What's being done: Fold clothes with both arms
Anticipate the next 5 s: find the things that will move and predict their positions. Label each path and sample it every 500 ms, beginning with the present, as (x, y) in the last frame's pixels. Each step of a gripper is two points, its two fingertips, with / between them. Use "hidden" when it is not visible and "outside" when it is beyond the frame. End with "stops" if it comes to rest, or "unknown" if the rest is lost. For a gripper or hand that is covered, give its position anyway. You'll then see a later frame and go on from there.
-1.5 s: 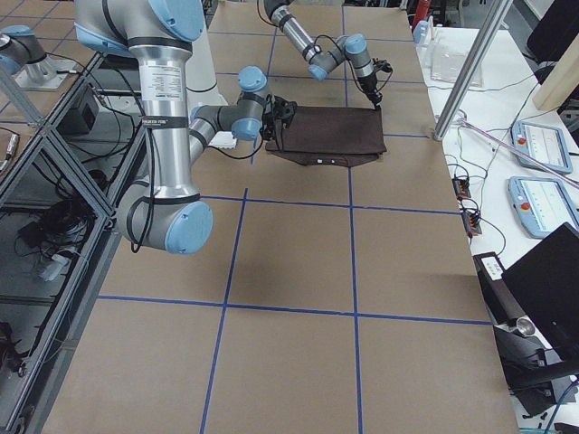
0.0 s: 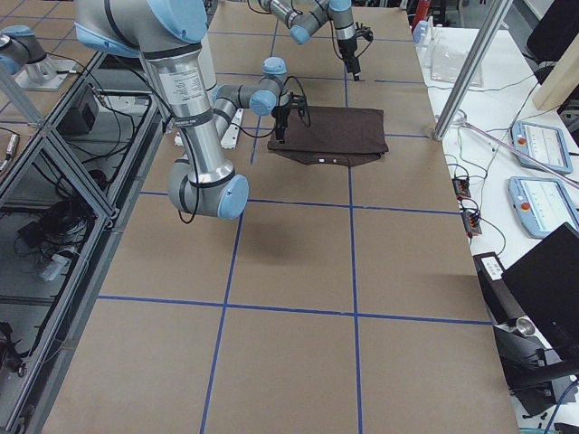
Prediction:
robot's right gripper: (285, 129)/(282, 144) (283, 136)/(282, 148) (279, 143)/(279, 154) (279, 146)/(280, 156) (282, 149)/(283, 160) (285, 158)/(287, 169) (295, 139)/(297, 152) (316, 142)/(319, 154) (334, 148)/(338, 160) (338, 149)/(342, 161) (340, 153)/(344, 165)

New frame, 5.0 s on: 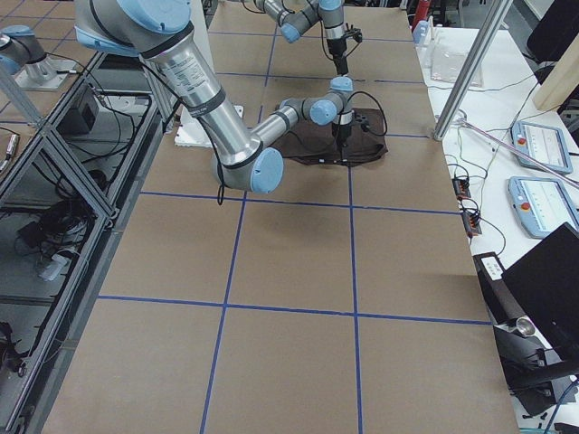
robot's left gripper: (339, 75)/(344, 82) (340, 75)/(344, 82) (329, 76)/(335, 82) (294, 87)/(302, 94) (278, 99)/(286, 107) (279, 104)/(286, 111) stops
robot's right gripper: (339, 153)/(343, 165) (348, 163)/(353, 176) (344, 148)/(348, 163) (322, 128)/(322, 144) (314, 120)/(313, 137) stops

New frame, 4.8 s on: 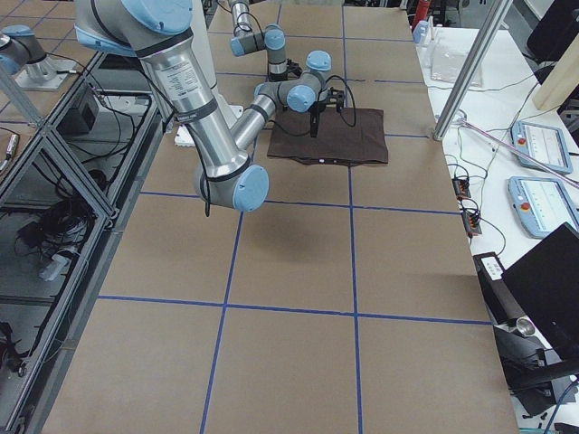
robot's right gripper: (314, 120)/(313, 137) (315, 120)/(313, 137) (315, 120)/(314, 137) (314, 120)/(312, 137) (300, 118)/(289, 132) (288, 128)/(273, 139) (278, 139)/(263, 149) stops

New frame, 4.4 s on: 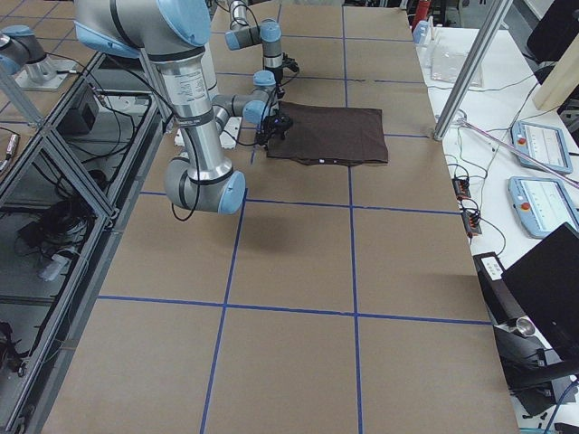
robot's left gripper: (276, 106)/(277, 106) (277, 106)/(277, 106) (277, 106)/(277, 106) (276, 106)/(277, 106) (276, 106)/(277, 106) (276, 106)/(277, 106) (274, 100)/(274, 100) (261, 92)/(261, 92) (272, 88)/(272, 88) (298, 84)/(298, 84) (323, 89)/(323, 89)
robot's right gripper: (282, 140)/(267, 150) (281, 141)/(266, 151) (280, 142)/(268, 150) (281, 141)/(269, 149) (279, 142)/(273, 146) (277, 141)/(277, 141) (276, 135)/(276, 135) (267, 126)/(267, 126) (285, 119)/(285, 119) (313, 114)/(313, 115) (332, 121)/(331, 121)

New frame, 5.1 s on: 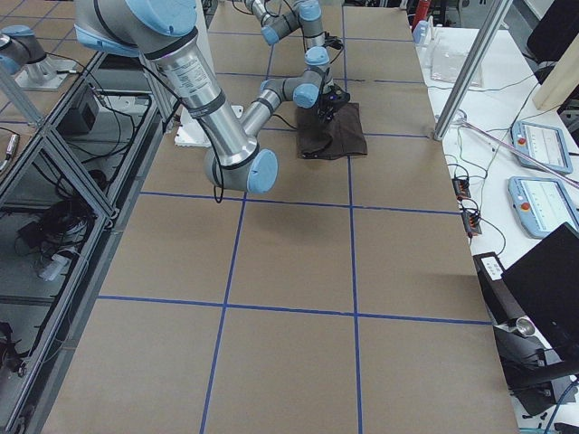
robot's left gripper: (325, 89)/(326, 89) (342, 91)/(342, 91) (380, 72)/(387, 76) (379, 58)/(387, 64) (373, 18)/(376, 27) outside outside outside/(345, 2) outside outside outside
robot's right gripper: (333, 121)/(333, 121) (349, 120)/(348, 121) (394, 126)/(383, 136) (409, 133)/(398, 149) (415, 182)/(416, 202) (382, 250)/(391, 280) (326, 268)/(335, 300) (319, 267)/(325, 299) (323, 255)/(327, 286) (322, 254)/(324, 285) (312, 263)/(312, 295)

